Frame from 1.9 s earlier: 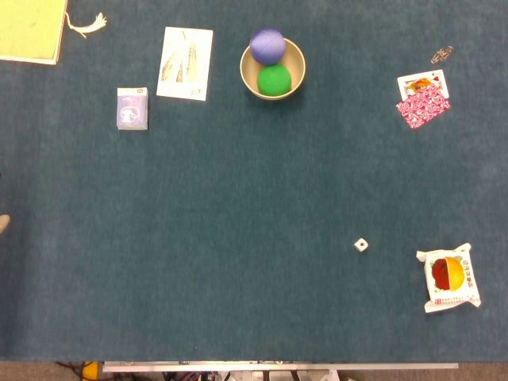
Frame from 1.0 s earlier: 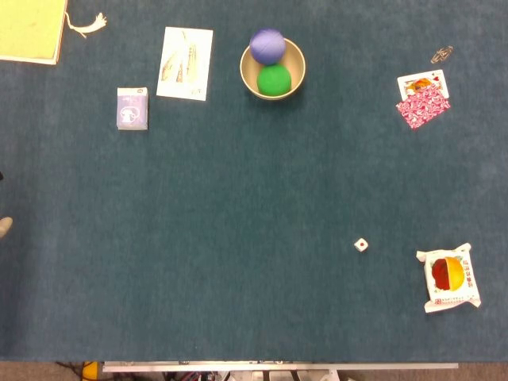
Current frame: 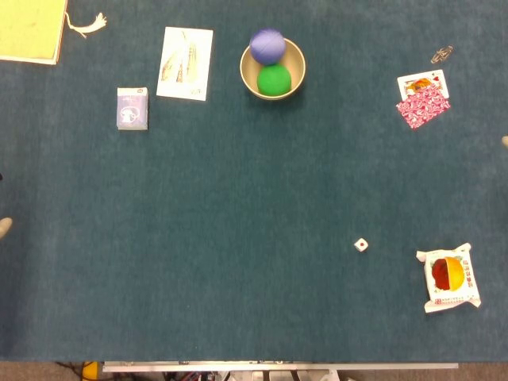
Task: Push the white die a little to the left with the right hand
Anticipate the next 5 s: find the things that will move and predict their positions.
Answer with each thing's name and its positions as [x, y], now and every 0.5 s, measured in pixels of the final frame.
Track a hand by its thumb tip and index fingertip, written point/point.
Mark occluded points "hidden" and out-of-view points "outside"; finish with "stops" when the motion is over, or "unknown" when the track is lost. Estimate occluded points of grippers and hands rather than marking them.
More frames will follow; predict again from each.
right robot hand: [506, 188]/[504, 139] [506, 198]/[481, 149] [482, 209]/[455, 166] [457, 226]/[428, 187] [427, 239]/[396, 206] [395, 250]/[362, 221] [391, 258]/[356, 230] [396, 259]/[365, 236] [400, 258]/[371, 238] [397, 259]/[369, 239] [394, 260]/[366, 242]

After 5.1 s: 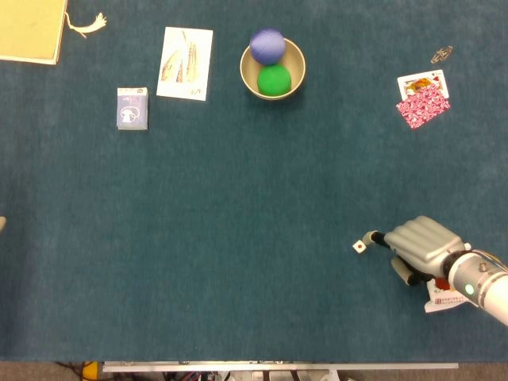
white die: [360, 247] [352, 252] [350, 257] [350, 257] [350, 257] [350, 257] [349, 258] [346, 262] [342, 269] stops
right robot hand: [394, 260]/[365, 242] [386, 265]/[355, 247] [379, 272]/[347, 254] [391, 264]/[360, 245] [390, 265]/[360, 247] [387, 267]/[357, 250] [385, 269]/[354, 252] [381, 273]/[349, 257] [375, 281]/[341, 266] [378, 283]/[345, 268] [398, 238]/[365, 214]

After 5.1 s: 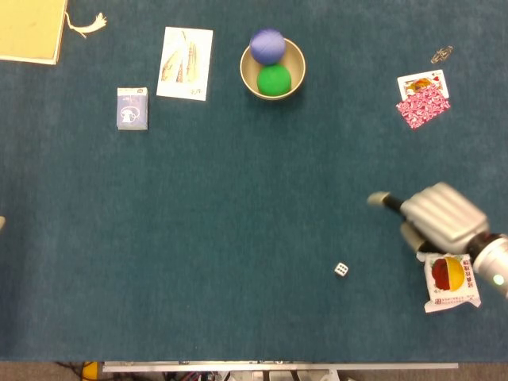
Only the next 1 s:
left robot hand: [2, 218]/[0, 177] [14, 215]/[10, 171] [33, 209]/[30, 164]
right robot hand: [403, 227]/[370, 200] [472, 198]/[447, 169] outside

